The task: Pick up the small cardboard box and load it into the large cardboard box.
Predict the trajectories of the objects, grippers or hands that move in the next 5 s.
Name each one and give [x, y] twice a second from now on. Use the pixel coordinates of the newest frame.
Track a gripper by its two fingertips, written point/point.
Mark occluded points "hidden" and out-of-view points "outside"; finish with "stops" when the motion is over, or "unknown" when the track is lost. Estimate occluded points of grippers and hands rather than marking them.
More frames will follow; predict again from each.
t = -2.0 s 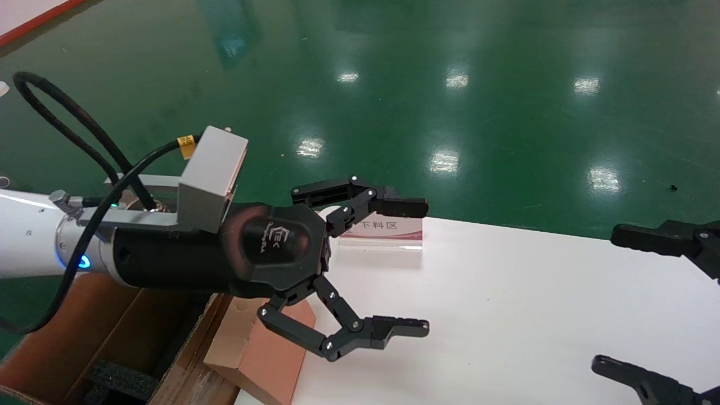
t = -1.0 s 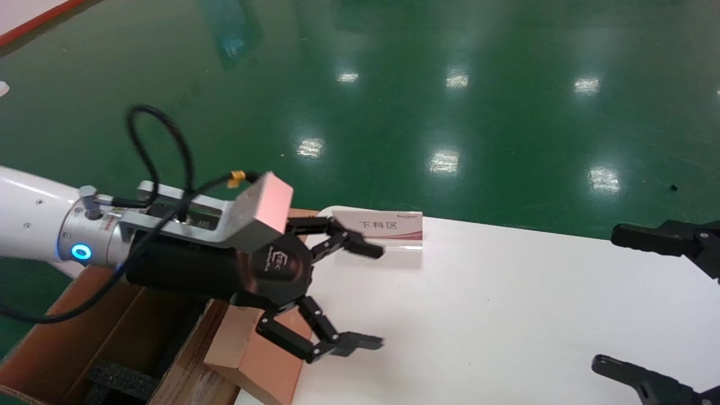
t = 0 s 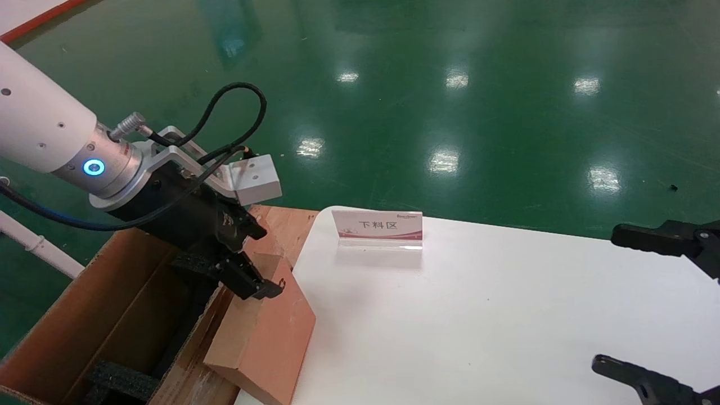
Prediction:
small cardboard box: [261, 330] [261, 330] [261, 330] [258, 329] [255, 328] [253, 329] [251, 330] [250, 335] [254, 141] [117, 188] [90, 273]
robot's left gripper: [287, 286]/[279, 236] [272, 308]/[262, 260] [266, 324]/[255, 277] [268, 334]/[256, 288] [262, 337]/[251, 291] [262, 336]/[251, 292] [264, 331]/[255, 298] [275, 292]/[269, 276] [238, 145]/[231, 135] [141, 178]/[134, 169] [111, 245]/[104, 238]
robot's right gripper: outside outside outside outside outside outside outside [700, 387]/[705, 342] [699, 368]/[700, 358] stops

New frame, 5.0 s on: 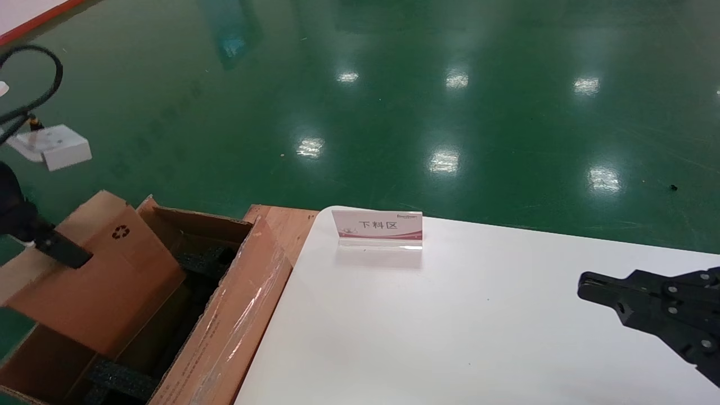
small cardboard box: [90, 273] [92, 288] [92, 285] [92, 282] [99, 285] [105, 291] [107, 303] [109, 307] [122, 316] [148, 331] [164, 341]
robot's left gripper: [111, 245]/[104, 238] [110, 265]/[102, 259] [110, 263]/[103, 256] [110, 258]/[103, 254] [114, 260]/[108, 256] [117, 269]/[111, 266] [116, 280]/[110, 277] [118, 282]/[108, 276] [127, 280]/[106, 268] [194, 226]/[166, 202] [253, 200]/[226, 167]
robot's right gripper: [699, 367]/[699, 359] [699, 372]/[701, 355] [703, 399]/[710, 335] outside outside stops

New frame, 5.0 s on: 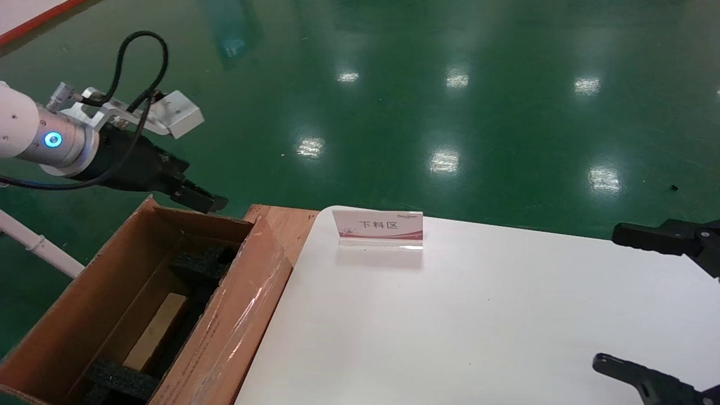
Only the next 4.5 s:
robot's left gripper: [253, 200]/[226, 167] [328, 240]/[310, 199] [396, 286]/[385, 230] [437, 320]/[433, 239] [422, 328]/[423, 221] stops
robot's right gripper: outside outside outside outside outside outside [702, 399]/[709, 335] [698, 372]/[700, 355] [698, 367]/[699, 360] [698, 374]/[700, 354]

